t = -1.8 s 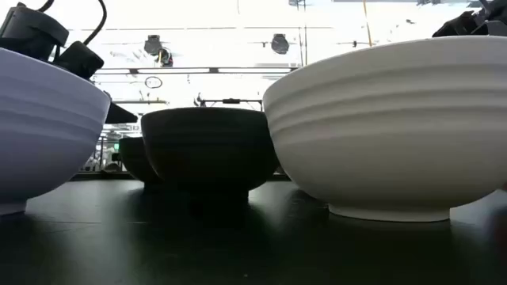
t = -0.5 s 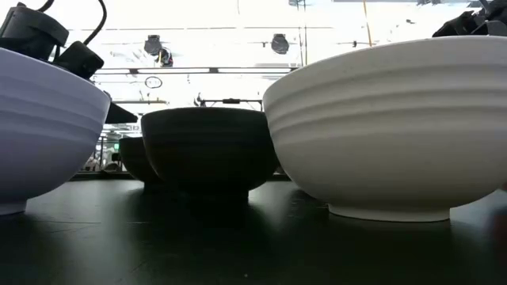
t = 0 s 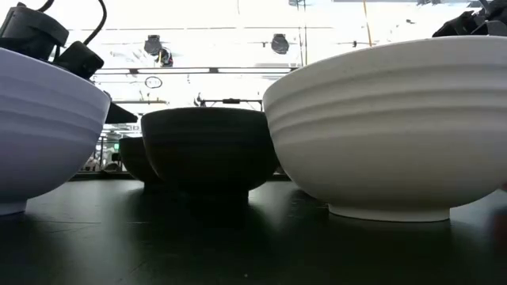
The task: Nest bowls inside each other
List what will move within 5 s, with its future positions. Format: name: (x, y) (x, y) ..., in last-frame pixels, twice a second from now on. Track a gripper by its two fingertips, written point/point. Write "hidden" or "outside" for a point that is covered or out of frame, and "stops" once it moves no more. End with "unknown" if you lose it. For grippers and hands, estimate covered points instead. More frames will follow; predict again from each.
left gripper: (137, 119)/(135, 120) (137, 119)/(135, 120) (139, 116)/(137, 117) (141, 111)/(139, 113) (144, 95)/(141, 92) (146, 62)/(143, 59) (144, 49)/(142, 51) (150, 26)/(147, 22) (150, 29)/(147, 25) (150, 33)/(147, 29) (150, 34)/(147, 30)
right gripper: (408, 70)/(412, 75) (408, 70)/(412, 75) (405, 59)/(408, 67) (398, 42)/(400, 54) (396, 27)/(388, 36) (399, 13)/(391, 26) (399, 17)/(390, 28) (428, 49)/(412, 57) (421, 74)/(402, 79) (415, 99)/(392, 102) (414, 113)/(387, 115)

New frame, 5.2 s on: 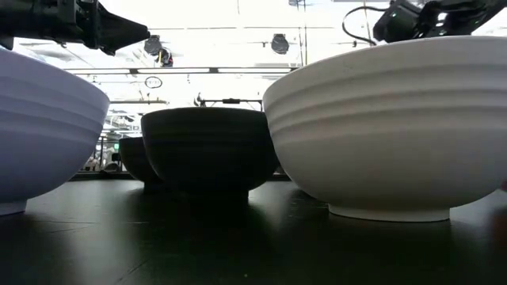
dark green ribbed bowl: hidden hidden hidden hidden hidden hidden hidden hidden hidden (305, 74) (294, 35)
right gripper: (416, 115)/(387, 117) (390, 129)/(365, 131) (372, 142)/(351, 143) (360, 154)/(342, 153) (355, 157)/(341, 155) (350, 158)/(342, 156) (346, 158)/(340, 157) (338, 148)/(334, 147) (326, 115)/(322, 115) (314, 69)/(310, 71) (305, 21)/(302, 24)

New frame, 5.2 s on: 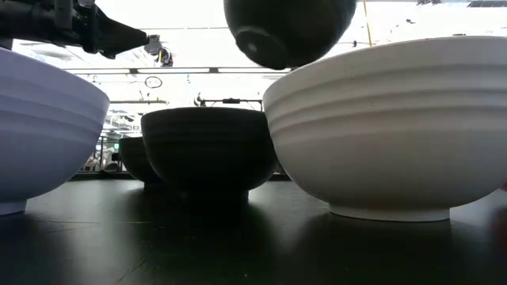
dark green ribbed bowl: (212, 152) (212, 152) (212, 152) (212, 152) (212, 152) (212, 152) (212, 152) (221, 150) (229, 147) (236, 147) (236, 148)
dark green ribbed bowl: (290, 19) (276, 21) (262, 24) (248, 26) (243, 49) (230, 59) (227, 76) (230, 95) (234, 113) (237, 126) (237, 126)
left gripper: (148, 40)/(146, 36) (137, 28)/(130, 35) (125, 17)/(114, 34) (113, 6)/(98, 33) (113, 6)/(98, 33) (113, 6)/(98, 33) (113, 6)/(98, 33) (114, 8)/(99, 35) stops
right gripper: (302, 2)/(299, 6) (289, 4)/(285, 8) (275, 7)/(272, 11) (262, 9)/(259, 13) (257, 32)/(254, 36) (246, 43)/(242, 47) (242, 62)/(239, 66) (243, 83)/(240, 86) (244, 104)/(240, 107) (245, 118)/(241, 120) (246, 115)/(242, 118)

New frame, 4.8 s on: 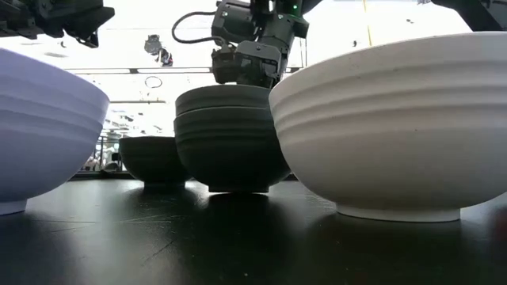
left gripper: (114, 11)/(99, 38) (114, 11)/(99, 38) (114, 11)/(99, 38) (114, 11)/(99, 38) (114, 11)/(99, 38) (111, 9)/(98, 37) (115, 7)/(103, 32) (125, 7)/(119, 23) (136, 11)/(134, 18) (145, 68)/(148, 69) (152, 118)/(160, 115)
right gripper: (246, 118)/(242, 120) (246, 112)/(241, 115) (246, 109)/(239, 112) (247, 92)/(236, 95) (260, 51)/(230, 57) (282, 24)/(278, 38) (344, 35)/(338, 48) (371, 44)/(366, 56) (396, 53)/(392, 64) (402, 61)/(398, 71) (406, 67)/(402, 78)

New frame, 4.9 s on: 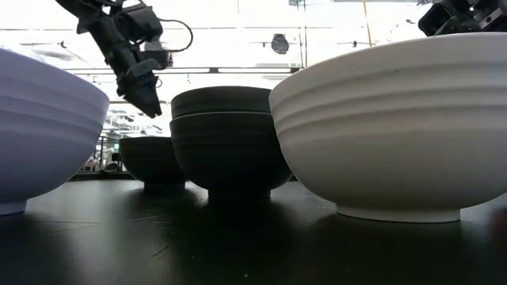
dark green ribbed bowl: (162, 161) (162, 161) (162, 161) (165, 161) (165, 161) (165, 161) (165, 161) (170, 153) (179, 140) (187, 128) (204, 84)
left gripper: (153, 117)/(161, 113) (146, 127)/(154, 123) (139, 137)/(147, 133) (151, 142)/(158, 137) (150, 144)/(157, 138) (150, 155)/(157, 150) (152, 162)/(157, 158) (159, 153)/(162, 150) (169, 139)/(172, 136) (178, 124)/(181, 121) (189, 81)/(191, 79)

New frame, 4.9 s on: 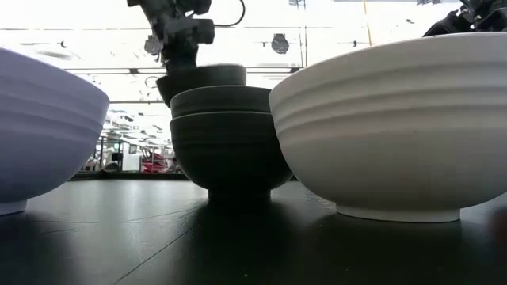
dark green ribbed bowl: (203, 94) (210, 46) (232, 37) (242, 56) (243, 63) (240, 87) (234, 103) (231, 111) stops
left gripper: (188, 93)/(190, 90) (192, 35)/(194, 36) (215, 21)/(217, 25) (227, 41)/(228, 45) (229, 48)/(230, 52) (229, 76)/(231, 80) (226, 93)/(228, 97) (225, 97)/(231, 103) (230, 83)/(242, 90) (237, 70)/(252, 74) outside

